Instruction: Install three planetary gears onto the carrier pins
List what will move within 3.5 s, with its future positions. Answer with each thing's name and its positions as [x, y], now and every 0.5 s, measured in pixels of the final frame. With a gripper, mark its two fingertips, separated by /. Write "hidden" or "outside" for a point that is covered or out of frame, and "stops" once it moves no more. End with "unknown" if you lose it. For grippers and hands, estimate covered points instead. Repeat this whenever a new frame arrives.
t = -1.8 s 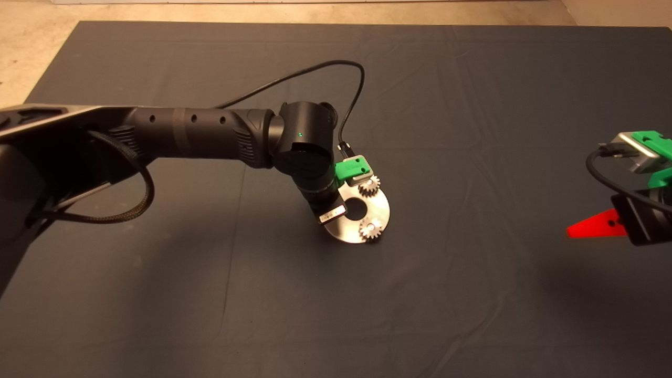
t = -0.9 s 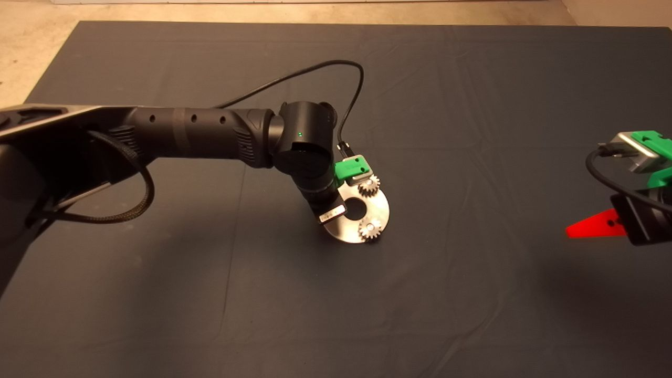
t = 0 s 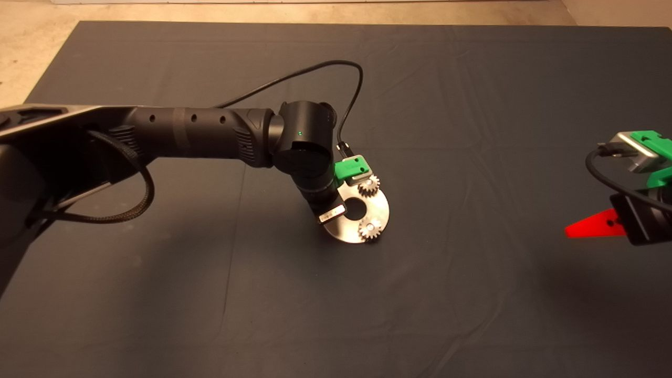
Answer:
robot's left gripper: [320, 201]/[326, 210] [320, 203]/[325, 212] [319, 205]/[324, 215] [318, 204]/[325, 216] [312, 203]/[322, 219] [306, 203]/[320, 225] [238, 224]/[259, 247] [204, 281]/[241, 296]
robot's right gripper: [571, 231]/[602, 228] [571, 231]/[601, 228] [571, 231]/[601, 228] [571, 231]/[601, 228] [571, 231]/[601, 228] [570, 228]/[600, 225] [538, 227]/[567, 218] [501, 250]/[533, 246]

